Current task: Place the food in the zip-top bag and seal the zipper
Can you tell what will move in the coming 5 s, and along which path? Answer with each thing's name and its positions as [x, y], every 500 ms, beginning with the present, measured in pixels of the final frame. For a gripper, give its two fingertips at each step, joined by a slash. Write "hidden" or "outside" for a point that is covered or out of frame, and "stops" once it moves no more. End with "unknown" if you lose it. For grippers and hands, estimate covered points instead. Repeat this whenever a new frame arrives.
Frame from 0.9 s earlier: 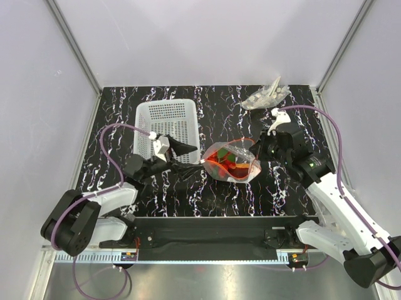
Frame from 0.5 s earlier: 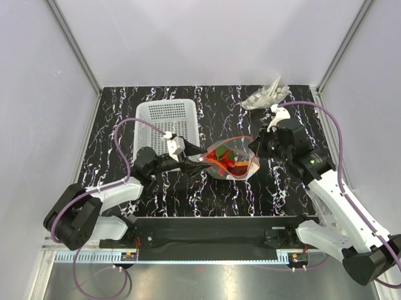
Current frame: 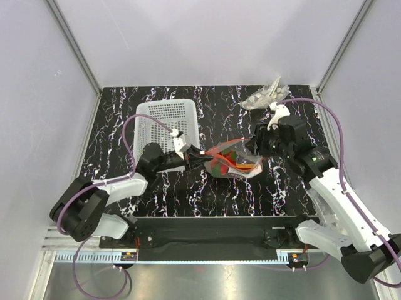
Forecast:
clear zip-top bag of food with orange zipper: [233, 160] [231, 174] [231, 178] stops
robot's left gripper: [213, 156]/[213, 156] [218, 156]/[218, 157] [218, 162]/[218, 162] [218, 162]/[218, 163] [216, 160]/[216, 165] [215, 158]/[216, 165] [209, 152]/[210, 157] [209, 155]/[209, 155] [209, 155]/[209, 155] [208, 153]/[208, 158] [207, 153]/[207, 157]
robot's right gripper: [247, 144]/[256, 143] [222, 135]/[227, 130] [206, 152]/[208, 145] [206, 156]/[208, 150] [206, 155]/[206, 154] [206, 152]/[207, 151] [209, 151]/[209, 150] [209, 152]/[210, 150] [207, 155]/[209, 150] [207, 151]/[207, 151] [207, 150]/[207, 150]

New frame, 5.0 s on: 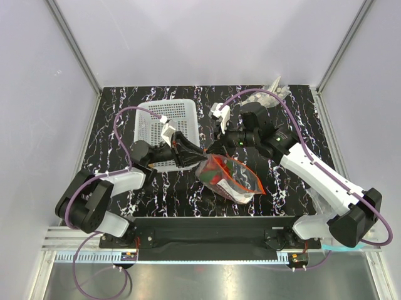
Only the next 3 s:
clear zip-top bag of food with orange zipper: [229, 178] [228, 178] [222, 172] [213, 167] [212, 162] [213, 163] [198, 156]
white perforated plastic basket: [167, 134] [167, 134] [167, 134] [165, 133] [161, 131] [157, 130] [157, 129]
robot's left gripper: [207, 152]/[207, 156] [208, 151]/[208, 151] [200, 141]/[200, 141] [185, 133]/[185, 133] [182, 136]/[182, 136] [184, 152]/[184, 152] [154, 148]/[171, 147]
robot's right gripper: [207, 150]/[207, 150] [207, 150]/[207, 150] [217, 152]/[217, 152] [232, 166]/[232, 166] [246, 166]/[246, 166] [250, 138]/[250, 138] [210, 119]/[218, 116]

